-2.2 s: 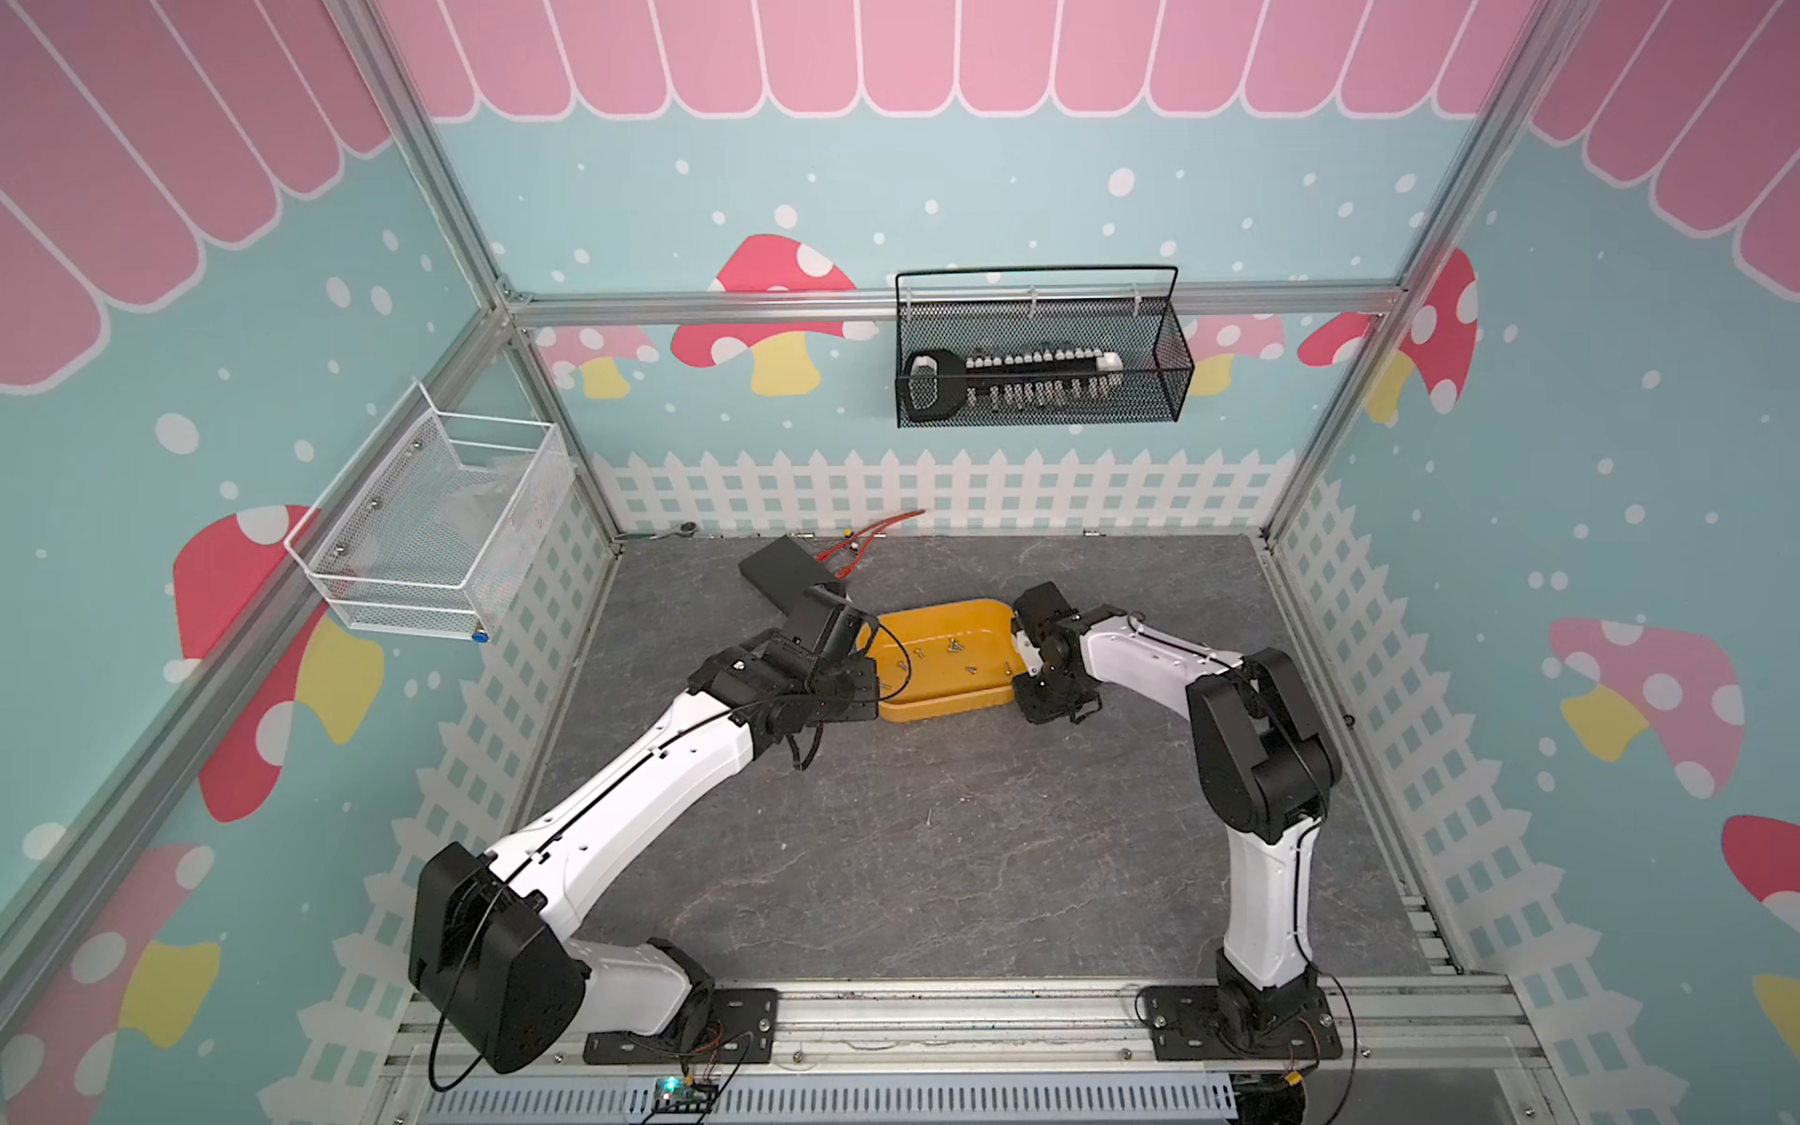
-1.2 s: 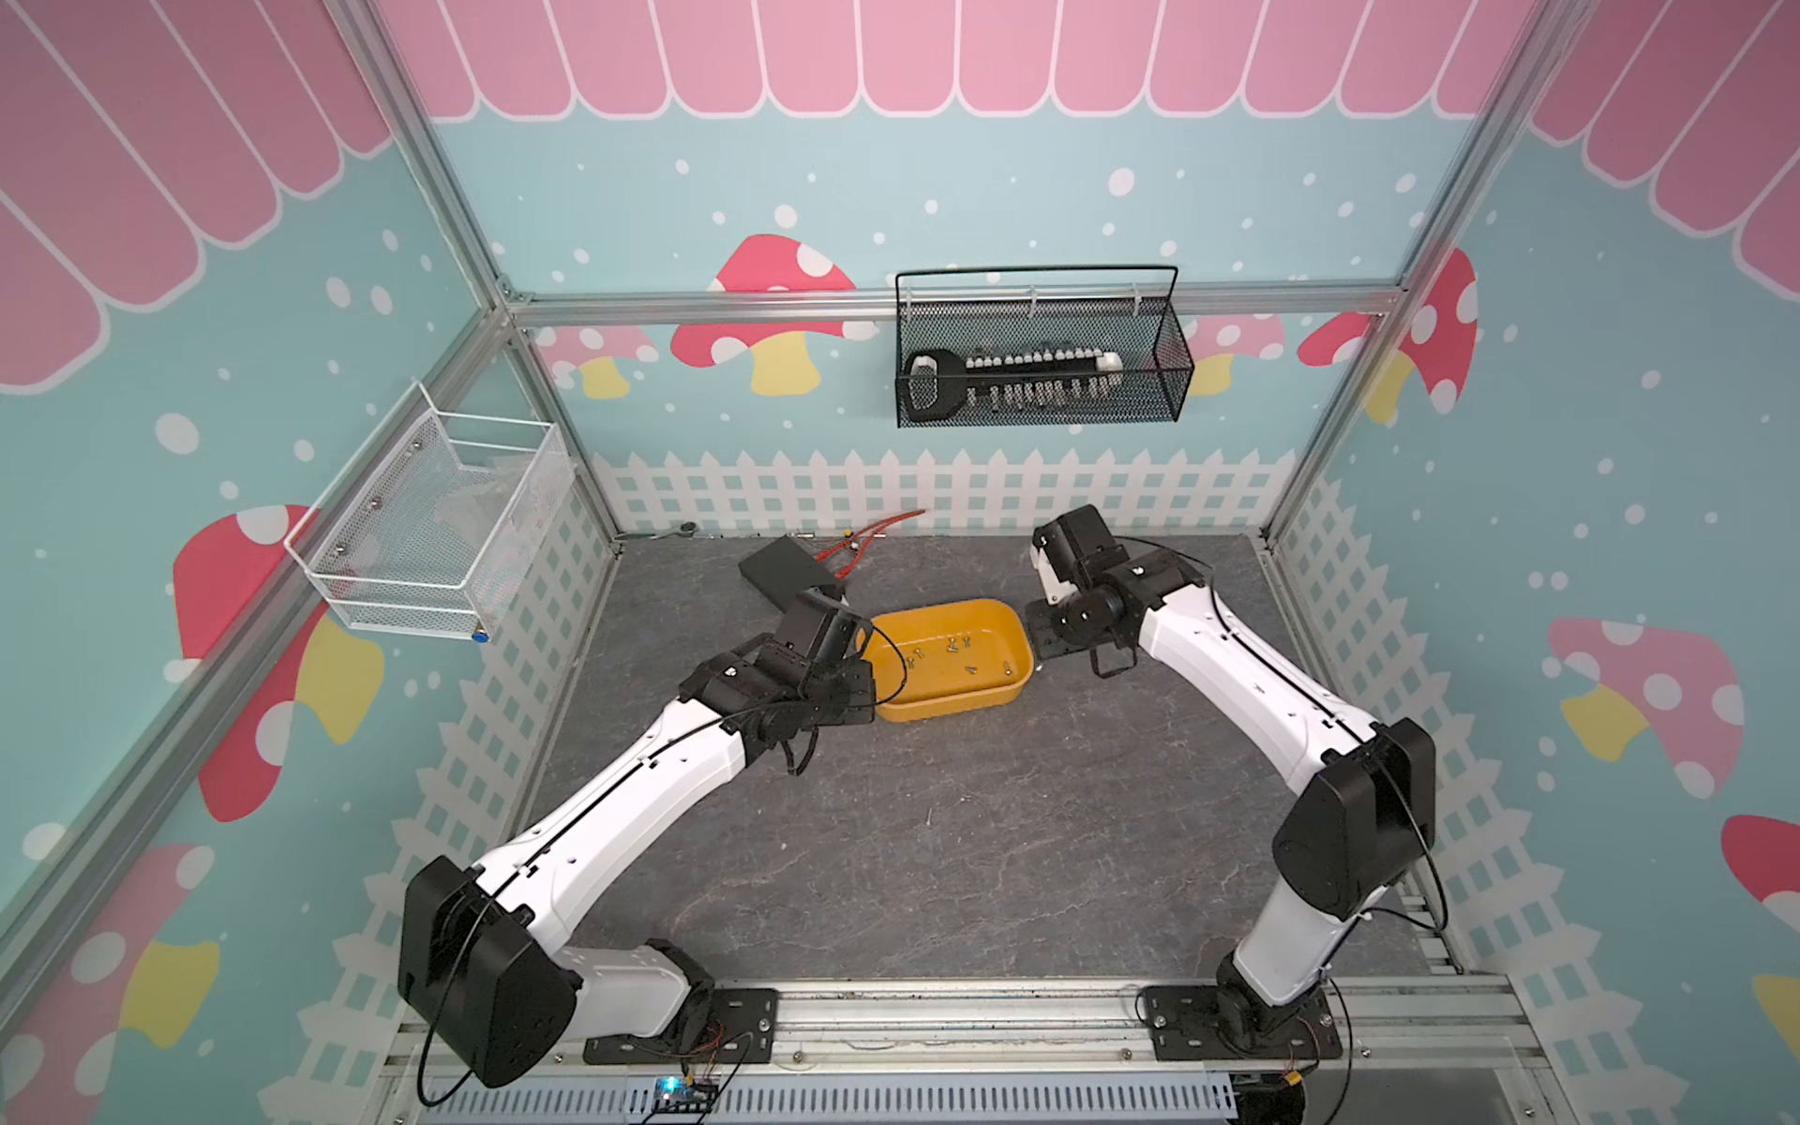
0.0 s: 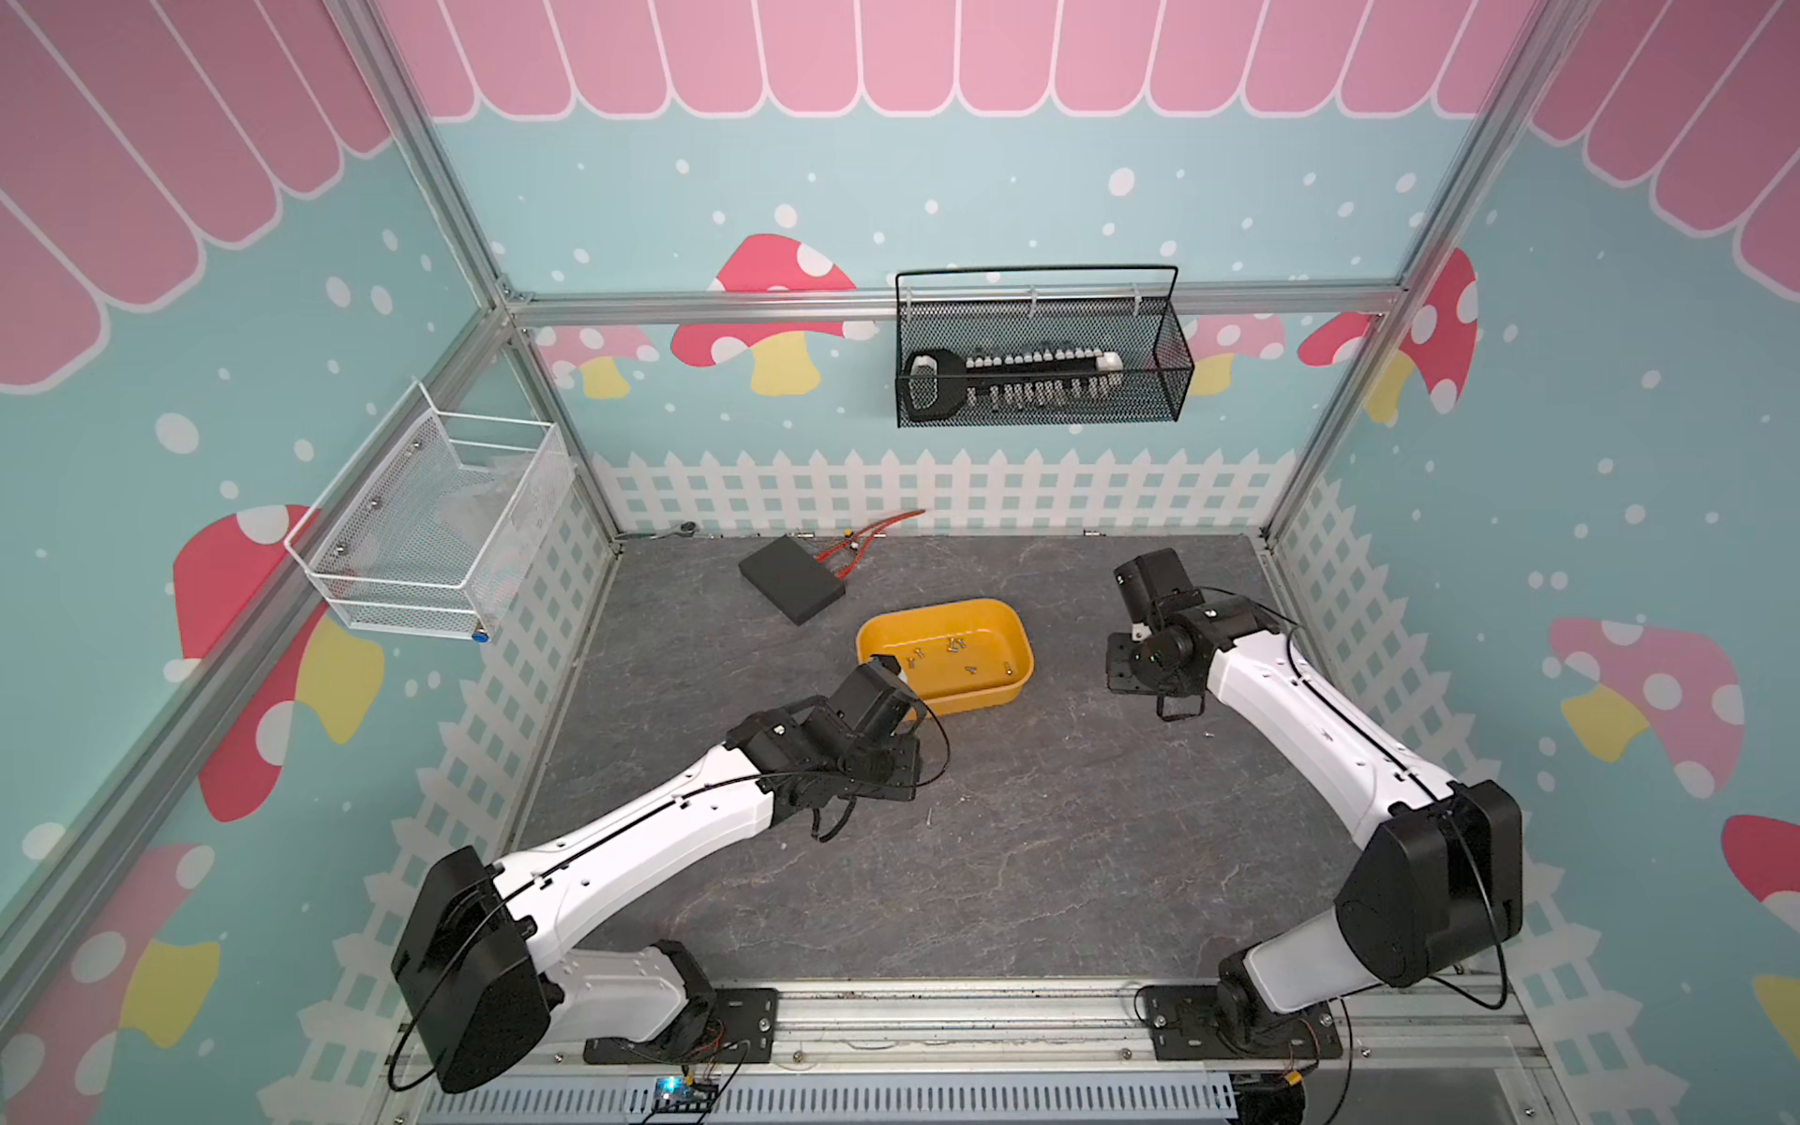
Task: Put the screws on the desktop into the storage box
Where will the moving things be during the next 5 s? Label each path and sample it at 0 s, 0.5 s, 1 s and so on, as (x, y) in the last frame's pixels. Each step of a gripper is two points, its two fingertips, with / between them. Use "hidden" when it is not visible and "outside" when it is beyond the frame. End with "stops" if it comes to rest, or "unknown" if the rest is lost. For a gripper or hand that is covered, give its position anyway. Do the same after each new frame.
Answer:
robot's left gripper: (893, 765)/(918, 767) (913, 812)/(941, 815) (913, 830)/(940, 833) (922, 820)/(942, 823) (917, 815)/(934, 819) (930, 823)/(937, 824) (935, 823)/(935, 823) (947, 757)/(947, 757) (935, 637)/(935, 637) (936, 661)/(936, 661) (938, 678)/(938, 678)
robot's right gripper: (1119, 673)/(1152, 675) (1130, 710)/(1161, 716) (1133, 692)/(1163, 698) (1138, 679)/(1169, 686) (1141, 674)/(1171, 680) stops

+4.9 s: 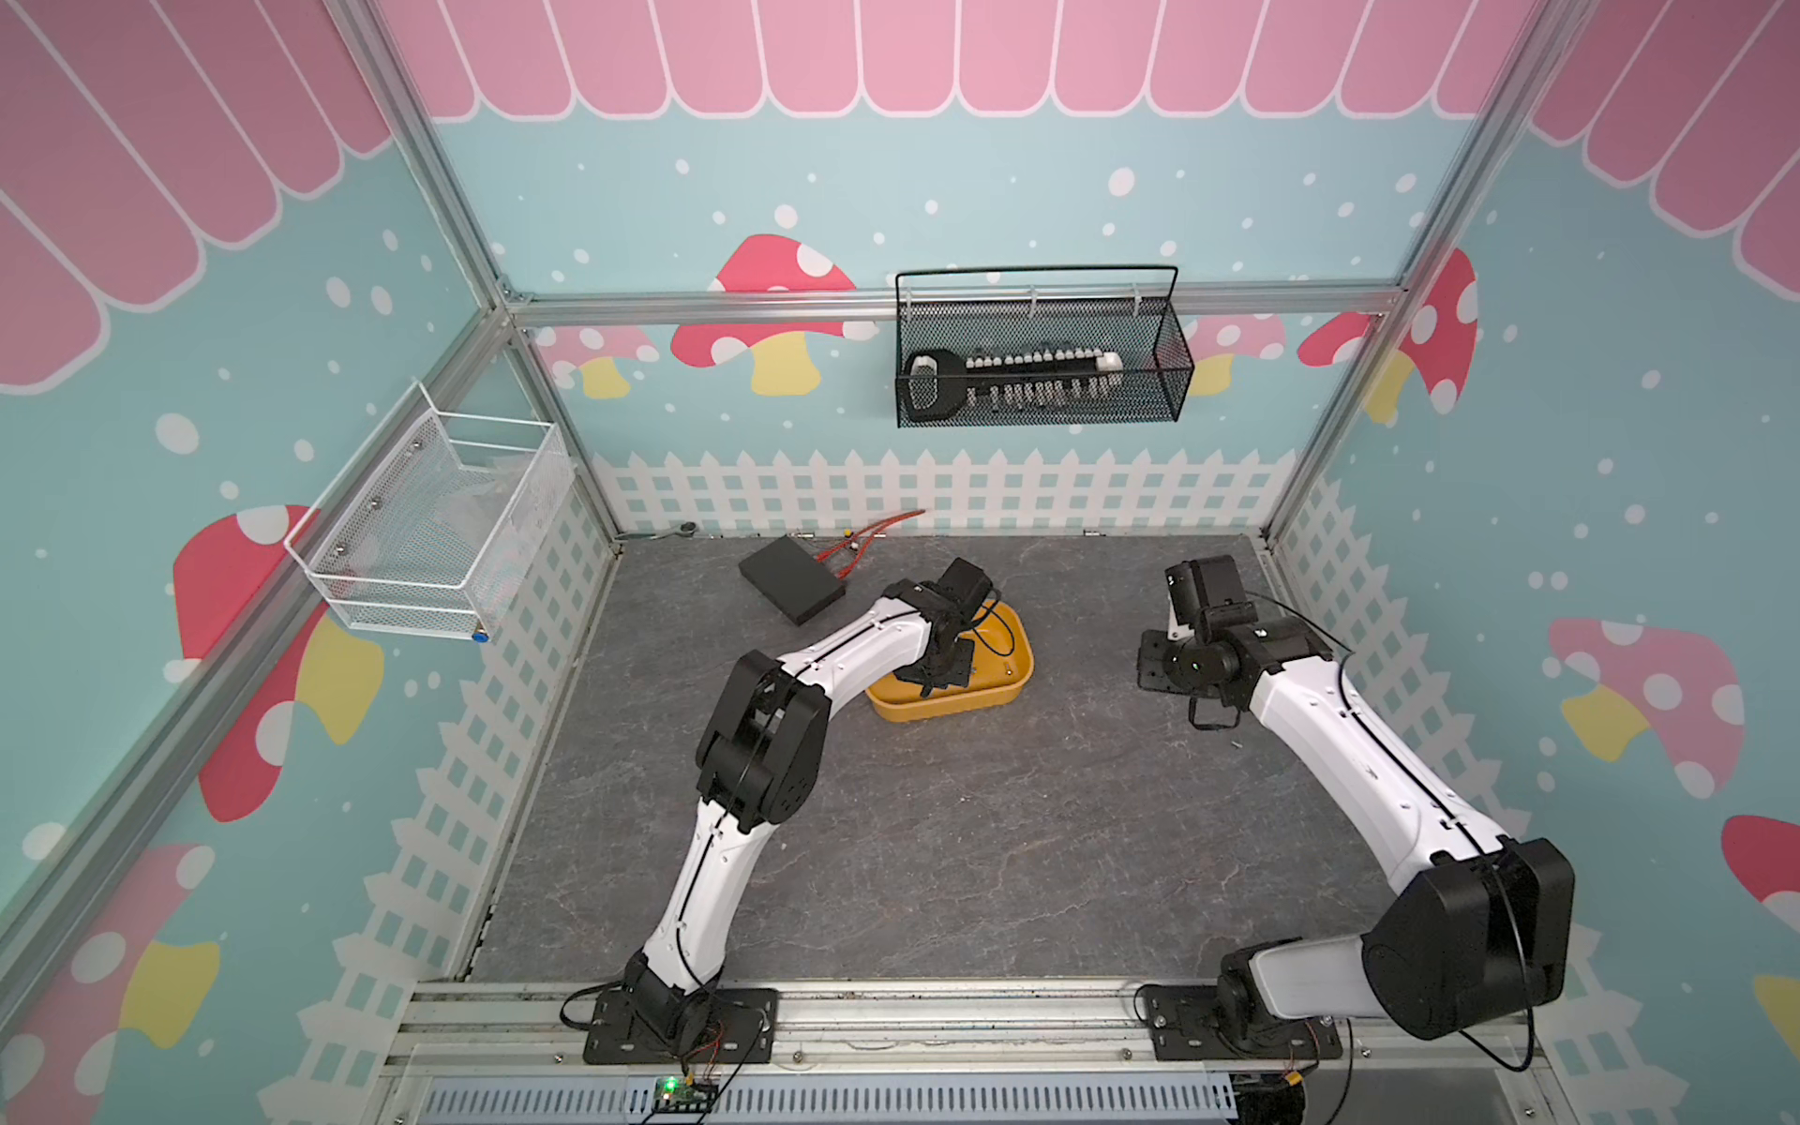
robot's left gripper: (938, 675)/(938, 675) (930, 674)/(948, 678) (890, 612)/(914, 614) (834, 688)/(857, 689) (844, 705)/(866, 706) (836, 699)/(858, 699) stops
robot's right gripper: (1146, 665)/(1178, 670) (1150, 662)/(1184, 666) (1198, 652)/(1233, 651) (1218, 681)/(1253, 690) (1205, 730)/(1233, 744) (1215, 737)/(1243, 753) (1222, 736)/(1249, 753) (1227, 737)/(1242, 747) (1230, 738)/(1238, 744) (1219, 679)/(1227, 684) (1105, 568)/(1113, 570)

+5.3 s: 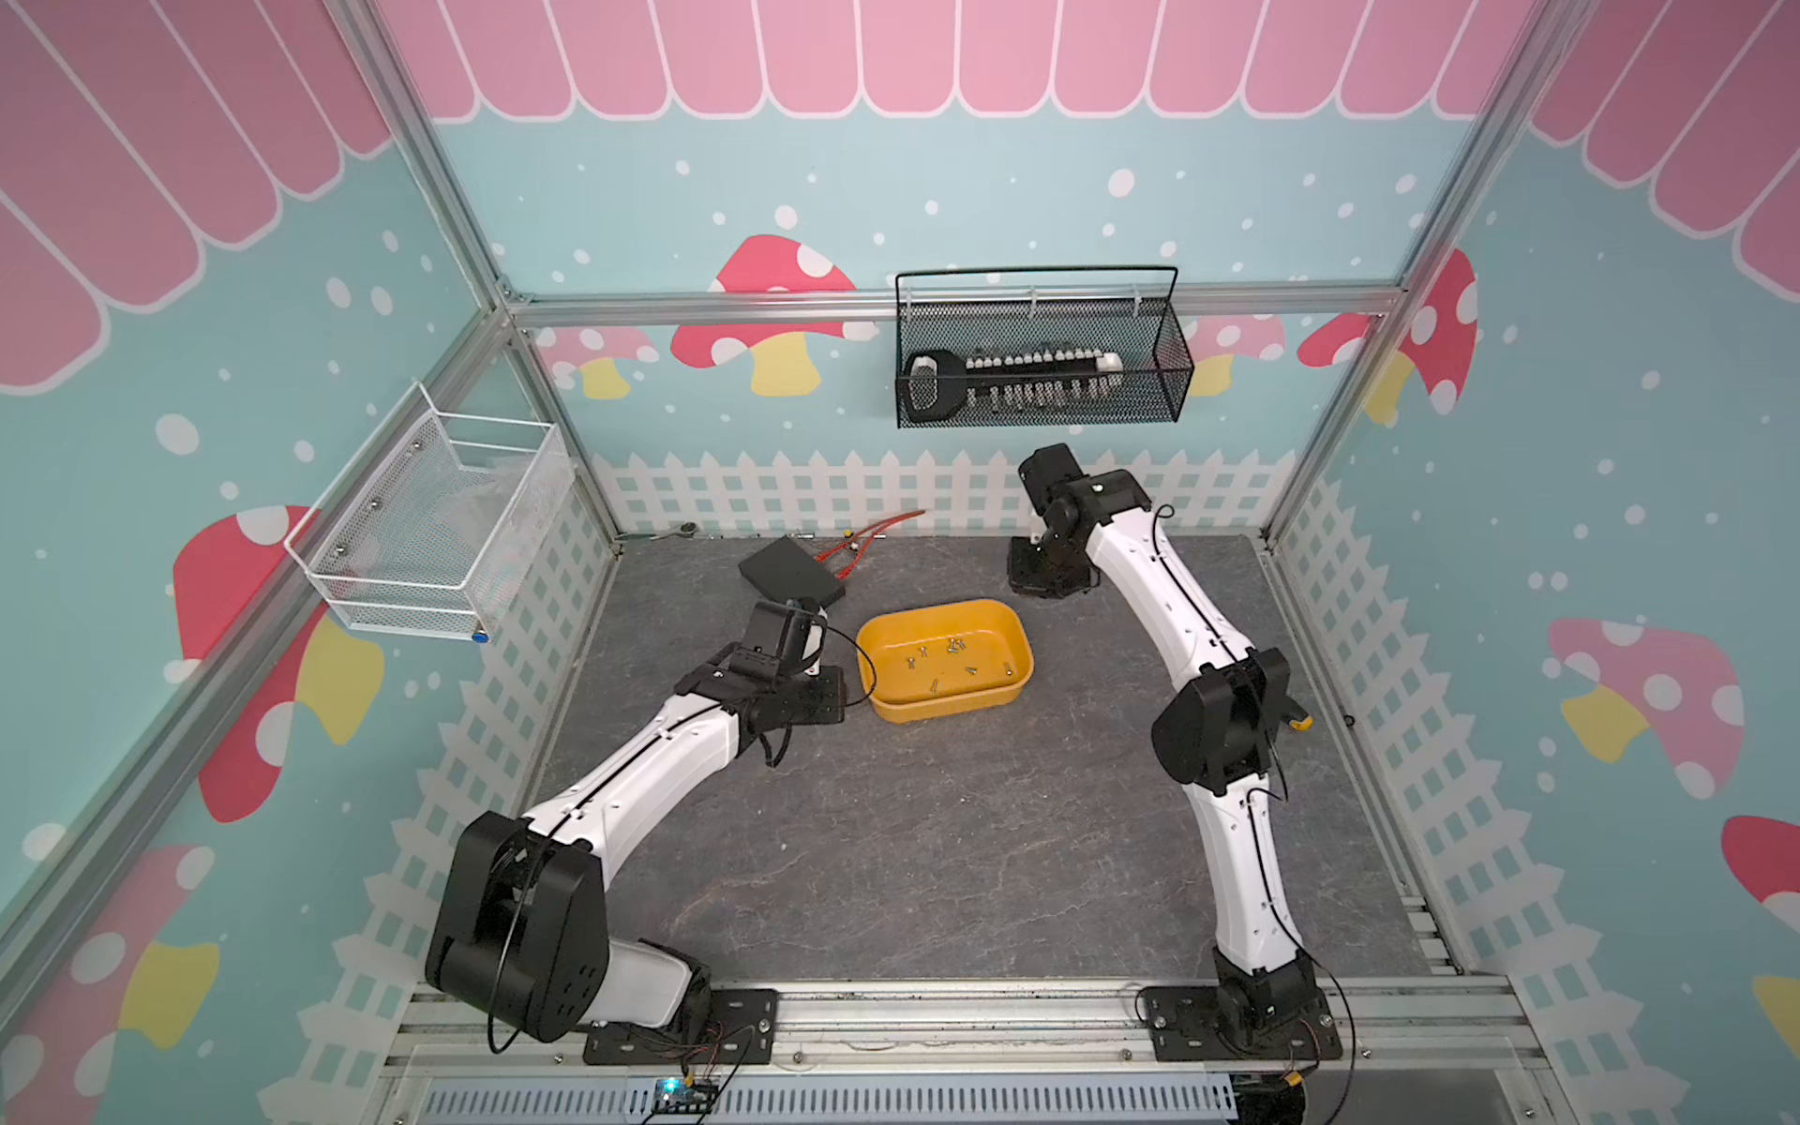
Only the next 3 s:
robot's left gripper: (828, 694)/(847, 694) (825, 693)/(845, 692) (821, 693)/(841, 692) (806, 686)/(826, 684) (725, 651)/(761, 641) (648, 698)/(717, 666) (653, 701)/(721, 675)
robot's right gripper: (1027, 590)/(1035, 591) (980, 640)/(988, 639) (984, 669)/(995, 668) (980, 631)/(1010, 628) (1159, 622)/(1231, 625) (1199, 720)/(1274, 735) (1173, 683)/(1247, 686)

